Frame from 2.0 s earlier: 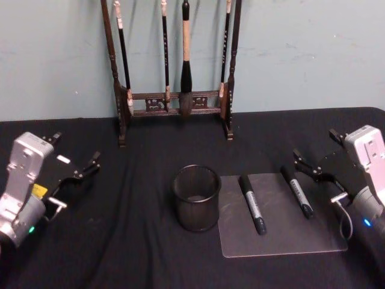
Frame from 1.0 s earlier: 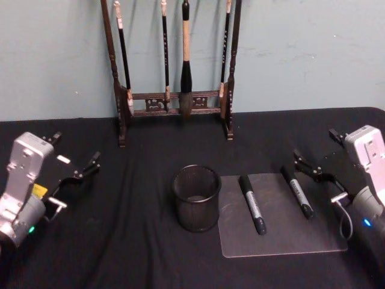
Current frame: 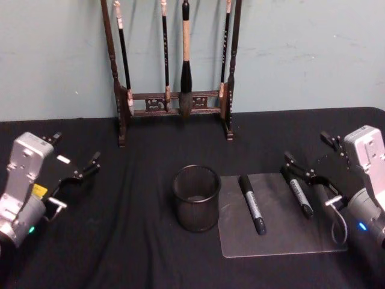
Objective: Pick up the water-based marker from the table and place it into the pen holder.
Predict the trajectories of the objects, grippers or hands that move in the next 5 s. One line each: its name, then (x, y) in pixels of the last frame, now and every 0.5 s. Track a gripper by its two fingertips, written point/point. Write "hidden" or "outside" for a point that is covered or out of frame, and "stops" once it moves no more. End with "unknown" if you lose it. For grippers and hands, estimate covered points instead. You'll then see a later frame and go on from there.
robot's right gripper: (289, 155)/(323, 136) (271, 165)/(304, 147) (253, 180)/(284, 162) (243, 193)/(272, 173) (238, 204)/(266, 183) (238, 209)/(266, 190) (239, 209)/(266, 192) (239, 209)/(266, 191) (238, 212)/(265, 194) (238, 213)/(265, 194) (242, 209)/(260, 197)

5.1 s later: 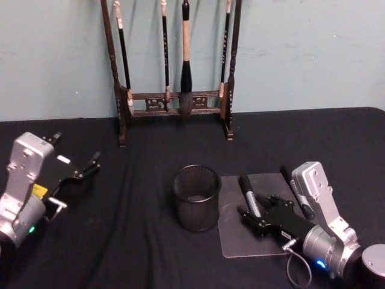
black marker with white label: (253, 205) (250, 204) (253, 192) (256, 173) (247, 162) (232, 148) (215, 146) (200, 147) (186, 152) (180, 154) (176, 154)
robot's right gripper: (243, 208)/(259, 198) (249, 205)/(255, 201) (252, 193)/(259, 189) (258, 177)/(264, 173) (245, 165)/(251, 160) (231, 152)/(237, 147) (213, 151)/(219, 146) (200, 152)/(205, 146) (187, 157)/(193, 151) (177, 159)/(182, 153) (177, 157)/(183, 152)

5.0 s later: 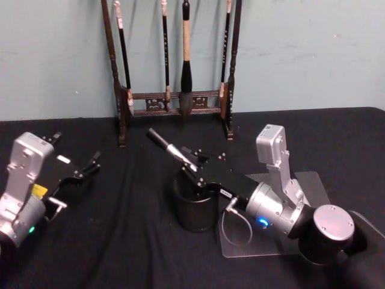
black marker with white label: (176, 154) (181, 165) (187, 190) stops
robot's right gripper: (177, 157)/(183, 152) (175, 159)/(184, 150) (169, 165)/(188, 144) (167, 168)/(191, 143) (180, 165)/(205, 143) (196, 165)/(224, 144) (222, 156)/(252, 140) (245, 153)/(278, 142) (263, 156)/(298, 148) (276, 164)/(311, 157) (279, 172)/(314, 164)

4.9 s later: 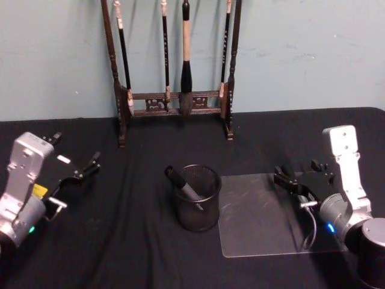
black marker with white label: (297, 192) (297, 192) (297, 192) (297, 192) (297, 192) (295, 192) (294, 191) (294, 191) (287, 181) (280, 174) (269, 166)
robot's right gripper: (279, 171)/(314, 164) (277, 177)/(311, 169) (273, 184)/(307, 177) (272, 187)/(305, 179) (273, 187)/(303, 179) (280, 184)/(296, 180) (285, 184)/(292, 182) (284, 182)/(292, 180) (277, 173)/(285, 171) (273, 169)/(281, 166) (268, 164)/(275, 161)

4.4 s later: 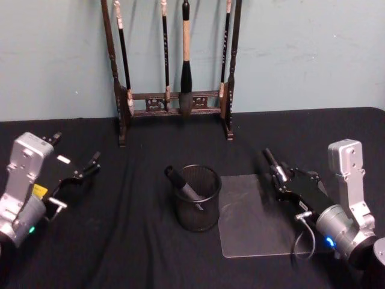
black marker with white label: (283, 175) (271, 168) (259, 161) (247, 152) (233, 143) (216, 139) (200, 144) (191, 147) (183, 145) (178, 144) (177, 143)
robot's right gripper: (274, 169)/(281, 167) (269, 165)/(277, 163) (254, 157)/(261, 154) (240, 147)/(247, 143) (224, 138)/(231, 134) (209, 135)/(216, 131) (192, 142)/(198, 136) (183, 144)/(189, 138) (174, 142)/(180, 137) (170, 141)/(176, 136) (170, 141)/(176, 136)

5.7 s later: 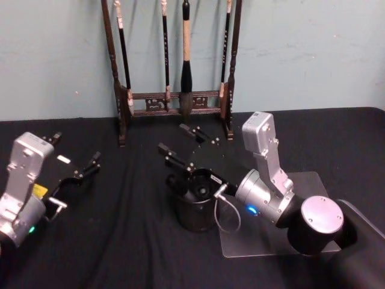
robot's right gripper: (162, 146)/(181, 129) (159, 151)/(186, 126) (168, 148)/(196, 125) (187, 140)/(218, 119) (213, 134)/(246, 117) (229, 134)/(263, 119) (240, 142)/(273, 129) (241, 153)/(274, 141) (238, 159)/(270, 146) stops

